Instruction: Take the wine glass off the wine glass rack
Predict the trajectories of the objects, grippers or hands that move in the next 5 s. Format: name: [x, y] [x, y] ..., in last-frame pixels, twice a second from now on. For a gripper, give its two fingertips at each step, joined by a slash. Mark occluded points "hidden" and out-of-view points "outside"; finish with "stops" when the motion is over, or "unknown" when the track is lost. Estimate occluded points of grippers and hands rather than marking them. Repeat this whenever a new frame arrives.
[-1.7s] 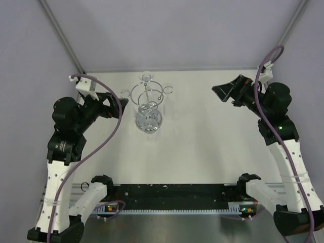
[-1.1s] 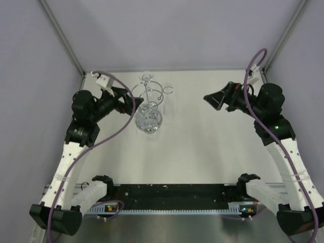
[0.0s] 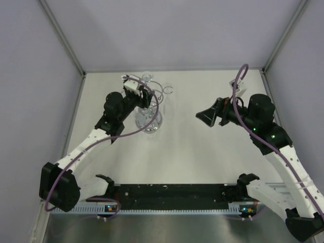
chrome wine glass rack: [148, 106] [148, 106] [149, 106] [151, 107] [161, 109] [172, 111] stops
clear wine glass: [128, 106] [129, 106] [130, 106] [131, 106] [142, 108] [152, 110] stops
clear wine glass: [169, 102] [169, 102] [170, 102] [171, 103] [182, 106] [193, 108] stops
clear wine glass: [149, 124] [150, 124] [150, 124] [152, 124] [162, 127] [172, 129] stops
clear wine glass: [147, 89] [148, 89] [149, 89] [151, 89] [162, 91] [172, 93] stops
robot's left gripper: [144, 86]/[154, 91] [147, 86]/[153, 89] [150, 86]/[150, 86] [151, 87]/[151, 87] [164, 89]/[164, 89] [176, 92]/[176, 92] [176, 91]/[179, 93] [172, 89]/[180, 95] [154, 91]/[167, 97] [135, 104]/[147, 103] [144, 108]/[151, 106]
robot's right gripper: [197, 114]/[209, 110] [195, 117]/[207, 113] [194, 118]/[206, 114] [194, 120]/[205, 115] [195, 122]/[207, 117] [198, 123]/[210, 118] [199, 124]/[211, 119] [198, 124]/[210, 119] [194, 122]/[206, 119] [195, 121]/[208, 119] [196, 122]/[210, 120]

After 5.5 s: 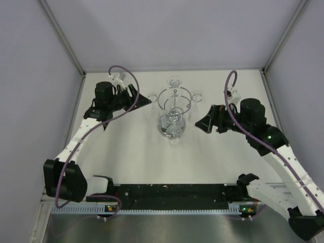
clear wine glass: [154, 110] [154, 110] [153, 110] [150, 107] [146, 101] [142, 98] [142, 101] [143, 102] [144, 103] [144, 103] [142, 100]
robot's left gripper: [145, 103]/[150, 101] [147, 98]/[151, 96] [149, 97]/[149, 97] [148, 95]/[148, 95] [142, 96]/[142, 96] [137, 98]/[137, 98] [136, 120]/[136, 120] [137, 125]/[137, 125] stops
robot's right gripper: [196, 124]/[209, 121] [196, 126]/[208, 123] [196, 126]/[208, 124] [196, 126]/[208, 124] [195, 127]/[208, 124] [192, 127]/[202, 123] [188, 123]/[192, 121] [166, 115]/[169, 120] [151, 113]/[154, 119] [142, 116]/[145, 121] [139, 118]/[141, 120]

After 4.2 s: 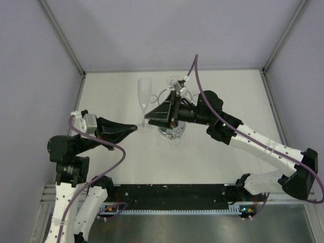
clear wine glass: [145, 104] [143, 102] [142, 100] [140, 98] [161, 96] [166, 112] [167, 129] [165, 137] [160, 139] [158, 139] [157, 140]
robot's left gripper: [136, 125]/[136, 125] [137, 126]/[137, 126] [136, 125]/[136, 125] [135, 122]/[138, 131] [133, 121]/[137, 133] [135, 108]/[137, 110] [140, 115]/[141, 112] [140, 125]/[142, 122] [140, 129]/[141, 127] [140, 130]/[141, 129] [141, 130]/[142, 130]
robot's right gripper: [145, 116]/[148, 121] [140, 116]/[143, 120] [139, 119]/[140, 119] [139, 119]/[139, 119] [160, 117]/[160, 117] [176, 138]/[176, 138] [187, 146]/[187, 145] [185, 152]/[185, 152] [181, 152]/[181, 152] [180, 151]/[180, 150] [181, 150]/[182, 146]

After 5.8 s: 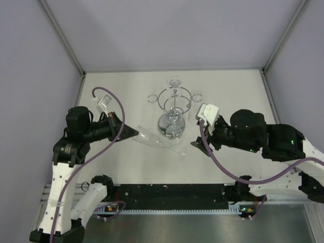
clear wine glass: [157, 142] [142, 132] [129, 109] [131, 95] [132, 92] stops
robot's left gripper: [138, 132]/[138, 132] [125, 124]/[125, 124] [117, 100]/[118, 100] [120, 86]/[120, 86] [122, 81]/[122, 81] [125, 84]/[125, 84] [124, 85]/[126, 84] [122, 84]/[129, 83] [118, 76]/[126, 75] [122, 90]/[129, 88] [131, 108]/[137, 107]
robot's right gripper: [191, 142]/[199, 124] [190, 140]/[201, 125] [195, 137]/[208, 126] [197, 141]/[210, 131] [197, 143]/[210, 134] [197, 144]/[211, 135] [197, 144]/[210, 135] [195, 144]/[209, 135] [193, 142]/[207, 132] [201, 112]/[217, 109] [198, 100]/[210, 101]

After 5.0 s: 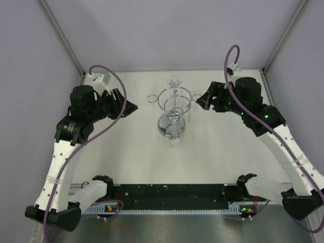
clear wine glass: [195, 109] [195, 109] [195, 109] [195, 109] [195, 109] [197, 110] [200, 110] [205, 109] [212, 108] [213, 107] [211, 102]
robot's left gripper: [131, 107]/[137, 107] [136, 116]/[141, 116] [137, 118]/[142, 117] [137, 118]/[142, 118] [137, 118]/[142, 118] [137, 119]/[142, 118] [137, 119]/[142, 119] [137, 120]/[141, 120] [136, 120]/[141, 120] [139, 120]/[142, 120] [143, 119]/[145, 117]
robot's right gripper: [198, 100]/[210, 101] [202, 93]/[211, 97] [199, 94]/[205, 97] [200, 94]/[202, 96] [201, 96]/[201, 96] [201, 97]/[203, 98] [203, 97]/[203, 97] [206, 96]/[206, 96] [214, 96]/[215, 96] [215, 101]/[215, 101] [218, 95]/[218, 96]

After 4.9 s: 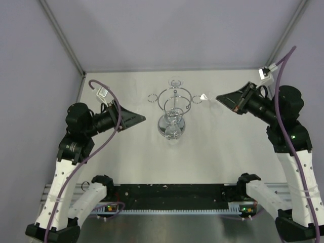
clear wine glass: [212, 103] [206, 100] [181, 107] [166, 112] [153, 116] [145, 119] [141, 120] [140, 118] [140, 113] [139, 105] [141, 107]
robot's left gripper: [142, 119]/[145, 117] [145, 117]/[144, 113] [144, 116]/[141, 111] [144, 122]/[139, 115] [143, 128]/[138, 120] [143, 126]/[137, 118] [143, 126]/[137, 118] [142, 125]/[136, 117] [141, 123]/[138, 120] [140, 121]/[140, 120] [144, 127]/[143, 126]
robot's right gripper: [218, 96]/[218, 96] [213, 93]/[213, 92] [189, 101]/[189, 100] [169, 106]/[169, 106] [157, 110]/[157, 110] [152, 113]/[152, 113] [142, 122]/[142, 121] [136, 126]/[136, 125] [135, 127]/[135, 127] [136, 130]/[136, 130] [160, 132]/[164, 121]

